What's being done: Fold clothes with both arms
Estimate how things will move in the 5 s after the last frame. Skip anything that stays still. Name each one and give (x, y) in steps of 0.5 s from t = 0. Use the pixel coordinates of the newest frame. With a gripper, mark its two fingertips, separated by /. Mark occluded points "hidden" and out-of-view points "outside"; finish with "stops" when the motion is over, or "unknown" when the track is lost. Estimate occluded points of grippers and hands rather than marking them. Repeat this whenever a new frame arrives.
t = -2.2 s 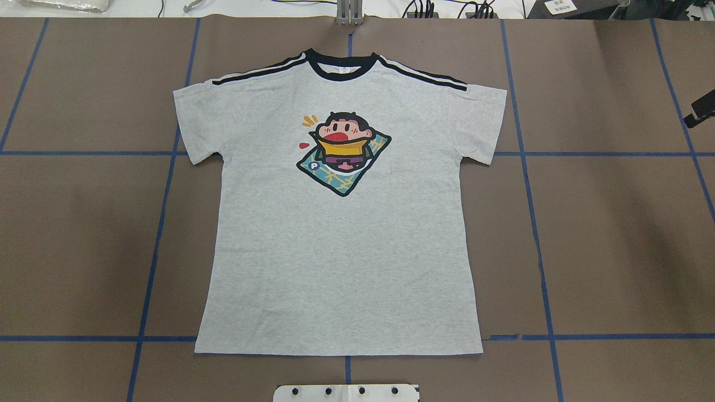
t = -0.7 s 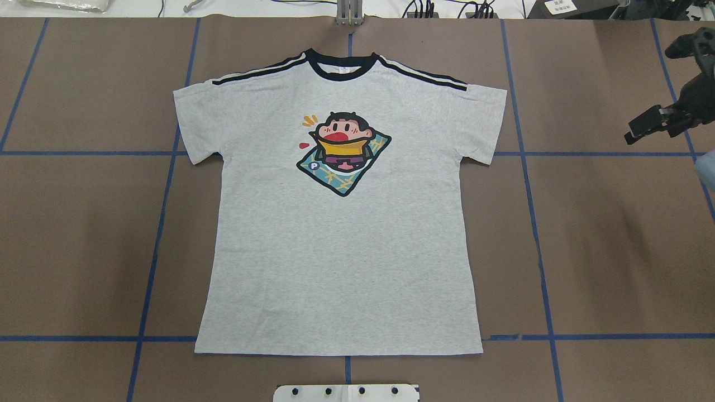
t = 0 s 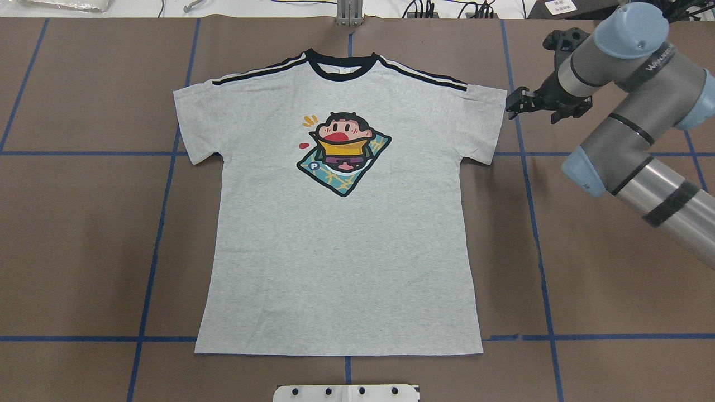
robot's right gripper: (511, 116)/(549, 120) (498, 84)/(529, 96) (491, 81)/(521, 91) (487, 85)/(514, 93) (495, 88)/(503, 91) (495, 85)/(495, 85) (469, 80)/(469, 80) (417, 90)/(417, 90) (386, 81)/(386, 81) (381, 87)/(383, 88) (359, 80)/(381, 91)

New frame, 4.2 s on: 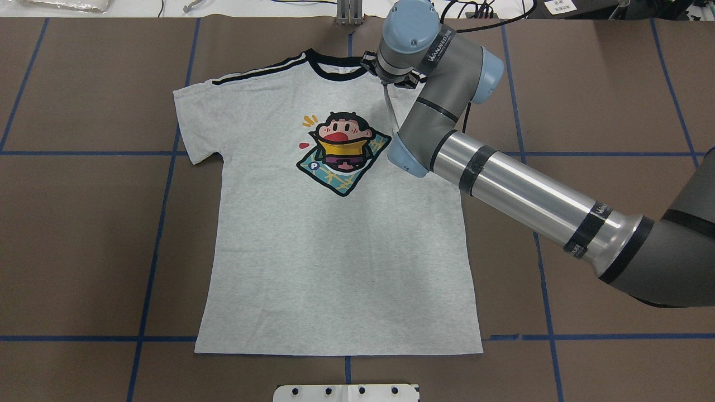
robot's left gripper: outside outside outside/(31, 80) (102, 94)/(138, 89) (148, 99)/(180, 88) (160, 98)/(187, 88) (169, 96)/(191, 88) (177, 96)/(190, 92) (181, 83)/(182, 83) (230, 78)/(231, 78) (274, 92)/(275, 92)
robot's right gripper: (385, 82)/(385, 82) (373, 86)/(382, 90) (362, 84)/(393, 100) (421, 105)/(461, 126) (463, 114)/(503, 135) (473, 113)/(513, 135) (475, 114)/(515, 136) stops

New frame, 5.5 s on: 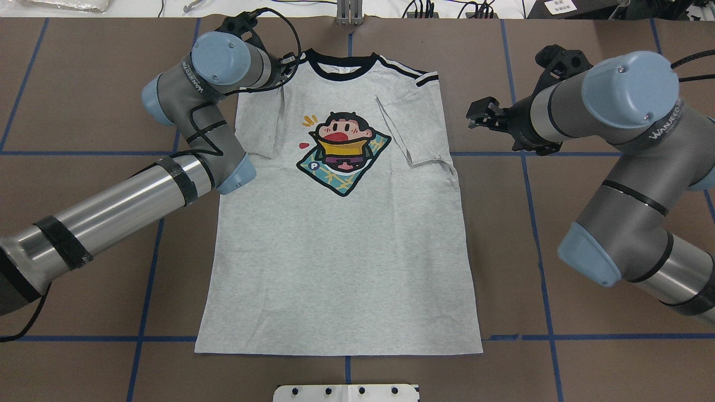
robot's left gripper: (283, 78)/(285, 77) (277, 79)/(302, 64) (254, 109)/(285, 90) (219, 143)/(251, 124) (210, 152)/(242, 133) (213, 149)/(244, 130) (214, 148)/(245, 130) (215, 150)/(247, 131) (215, 151)/(247, 133) stops
robot's right gripper: (472, 124)/(512, 145) (465, 126)/(505, 146) (436, 170)/(474, 196) (419, 244)/(457, 275) (430, 287)/(462, 322) (439, 313)/(469, 348) (451, 317)/(480, 350) (465, 321)/(491, 353) (464, 336)/(488, 366) (472, 347)/(477, 353) (468, 349)/(468, 349)

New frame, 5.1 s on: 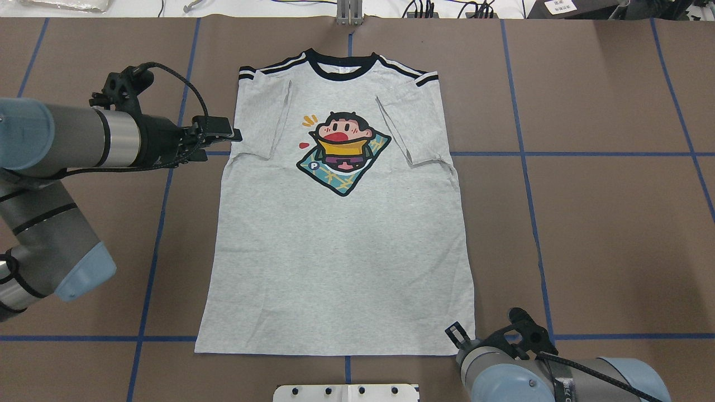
grey cartoon-print T-shirt: (340, 212) (340, 212) (340, 212) (340, 212) (340, 212) (340, 212) (340, 212) (339, 214) (338, 216) (337, 225) (338, 232)
robot's left gripper: (209, 158)/(241, 140) (186, 242)/(220, 224) (181, 302)/(215, 281) (188, 330)/(223, 310) (190, 345)/(222, 328) (192, 350)/(219, 336) (195, 352)/(215, 341) (206, 347)/(208, 346) (212, 350)/(213, 349) (216, 371)/(218, 370) (216, 370)/(217, 370)
robot's right gripper: (467, 349)/(467, 349) (466, 347)/(466, 348) (459, 345)/(459, 345) (458, 345)/(458, 345) (458, 345)/(458, 345) (458, 344)/(458, 344) (457, 342)/(458, 343) (458, 340)/(458, 340) (457, 342)/(457, 342) (455, 373)/(455, 374) (464, 362)/(465, 362)

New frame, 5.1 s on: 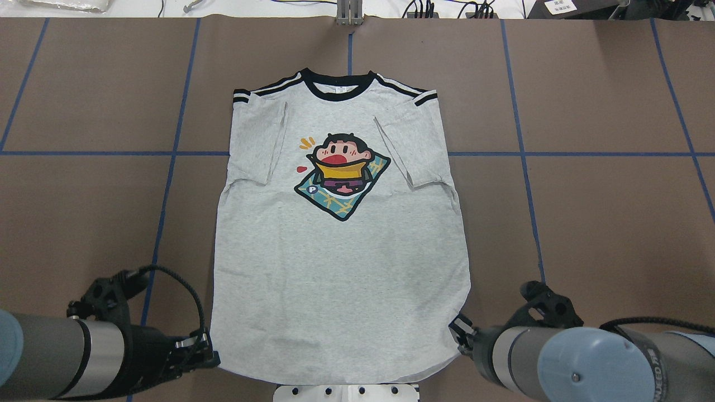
grey cartoon-print T-shirt: (338, 233) (339, 199) (339, 169) (337, 157) (333, 151) (331, 147) (329, 142) (317, 136) stops
robot's left gripper: (217, 358)/(218, 357) (243, 226)/(244, 226) (224, 145)/(225, 144) (212, 116)/(213, 115) (220, 107)/(221, 107) (221, 100)/(222, 100) (217, 92)/(218, 92) (198, 83)/(201, 82) (185, 79)/(206, 70) (191, 71)/(213, 62) (186, 71)/(215, 59)
robot's right gripper: (463, 349)/(463, 349) (447, 254)/(447, 255) (449, 174)/(450, 174) (450, 121)/(450, 121) (453, 107)/(454, 107) (448, 106)/(448, 106) (442, 96)/(442, 96) (438, 86)/(442, 90) (431, 80)/(444, 92) (423, 120)/(440, 136) (420, 162)/(437, 180)

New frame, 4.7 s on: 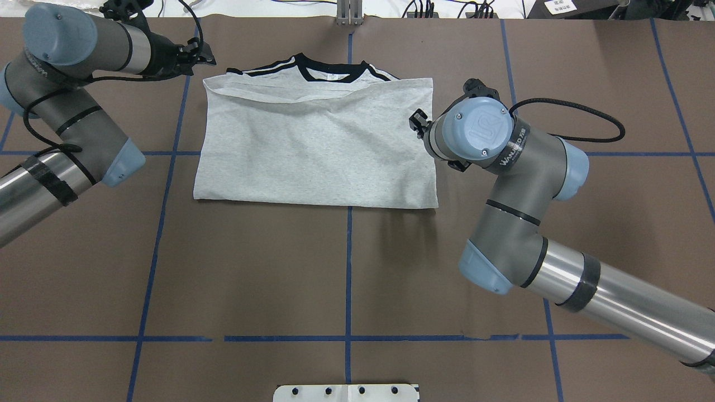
robot's left gripper: (193, 71)/(214, 62) (181, 73)/(213, 59) (179, 74)/(211, 60) (177, 72)/(210, 58) (173, 72)/(205, 58) (170, 74)/(202, 59) (168, 75)/(200, 61) (168, 75)/(200, 61) (168, 75)/(200, 61) (168, 75)/(200, 61) (177, 73)/(208, 58)
robot's right gripper: (422, 135)/(439, 152) (419, 169)/(437, 187) (414, 182)/(442, 212) (419, 193)/(447, 221) (429, 197)/(445, 213) (428, 189)/(442, 204) (427, 187)/(440, 202) (425, 192)/(438, 207) (426, 195)/(438, 209) (432, 198)/(432, 199) (435, 222)/(436, 223)

